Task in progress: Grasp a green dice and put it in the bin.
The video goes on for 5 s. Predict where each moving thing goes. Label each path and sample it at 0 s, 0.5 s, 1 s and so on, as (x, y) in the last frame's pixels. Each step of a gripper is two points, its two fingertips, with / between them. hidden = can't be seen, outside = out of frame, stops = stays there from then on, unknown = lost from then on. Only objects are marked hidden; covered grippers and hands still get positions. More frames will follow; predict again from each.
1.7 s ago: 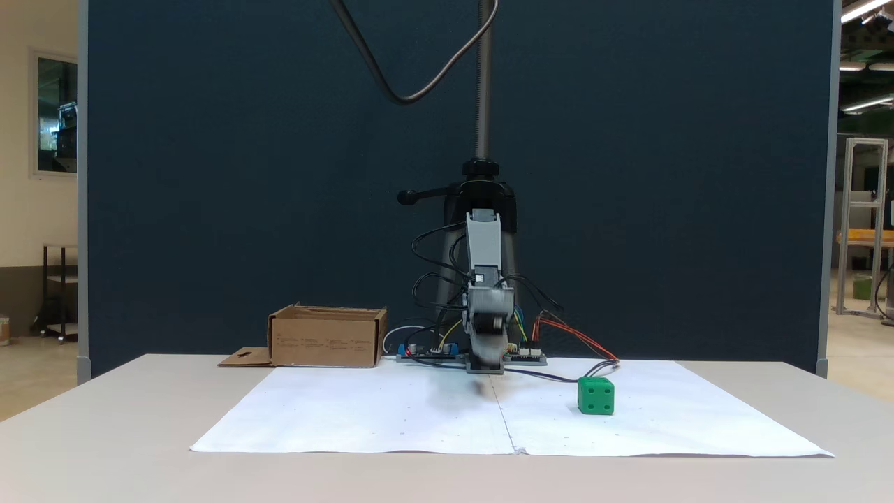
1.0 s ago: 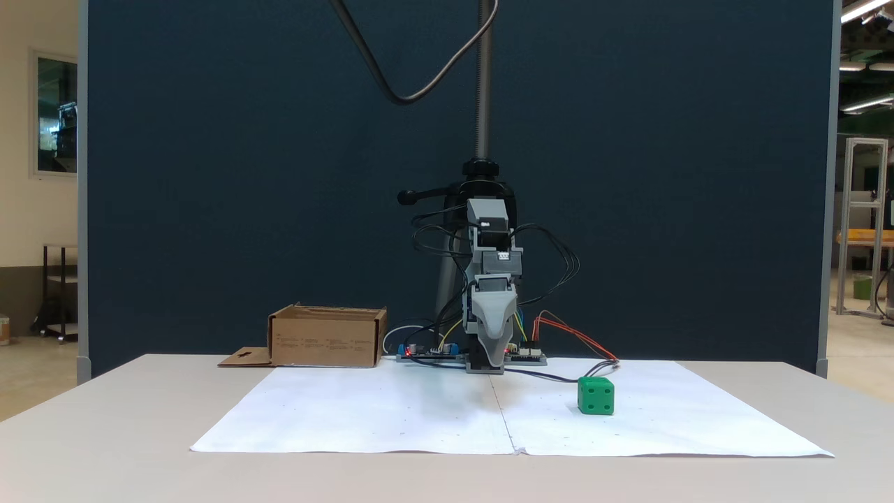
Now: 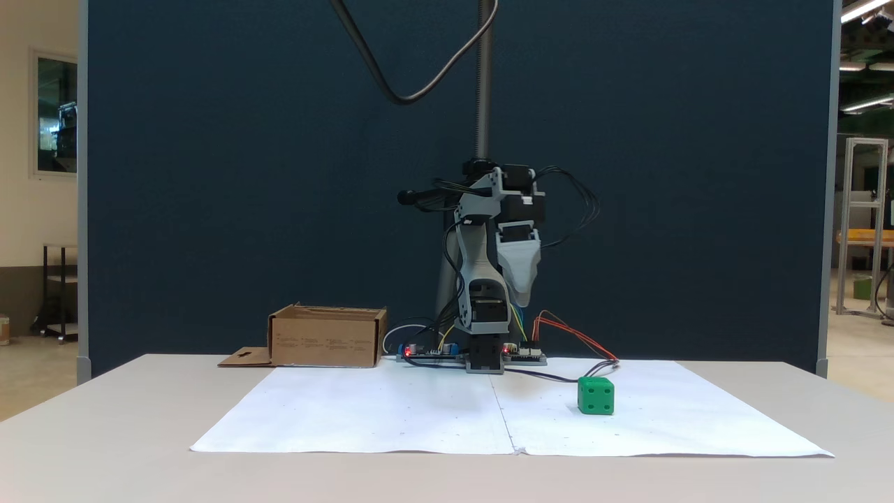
robot gripper: (522, 305)/(520, 306) (576, 310)/(565, 317) (601, 324)/(585, 329) (609, 332)/(591, 337) (605, 344)/(590, 346) (604, 363)/(590, 361) (604, 383)/(590, 377) (601, 401)/(589, 393) (600, 412)/(588, 402) stops

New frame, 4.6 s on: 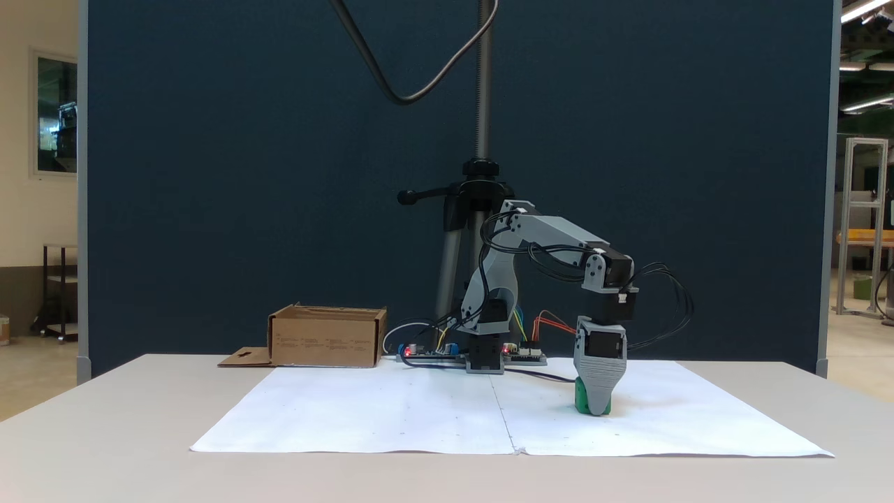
green dice: (592, 395) (591, 394) (574, 303) (523, 291) (422, 287) (339, 279) (317, 278) (320, 281) hidden hidden hidden
robot gripper: (598, 415)/(588, 404) (594, 411)/(585, 401) (576, 309)/(568, 312) (519, 297)/(522, 302) (408, 289)/(431, 299) (317, 279)/(352, 296) (295, 276)/(329, 294) (303, 278)/(339, 296) (311, 281)/(355, 299) (302, 279)/(348, 300) (323, 270)/(367, 298)

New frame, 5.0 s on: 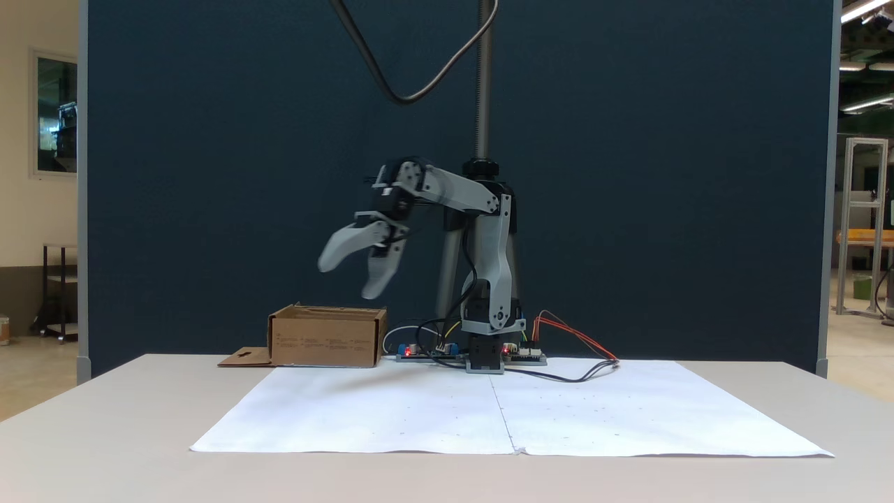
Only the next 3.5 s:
robot gripper: (323, 270)/(367, 298) (438, 252)/(456, 294) (505, 236)/(507, 290) (509, 245)/(509, 288) (500, 259)/(500, 287) (492, 274)/(492, 285) (489, 259)/(489, 264) (488, 236)/(486, 237)

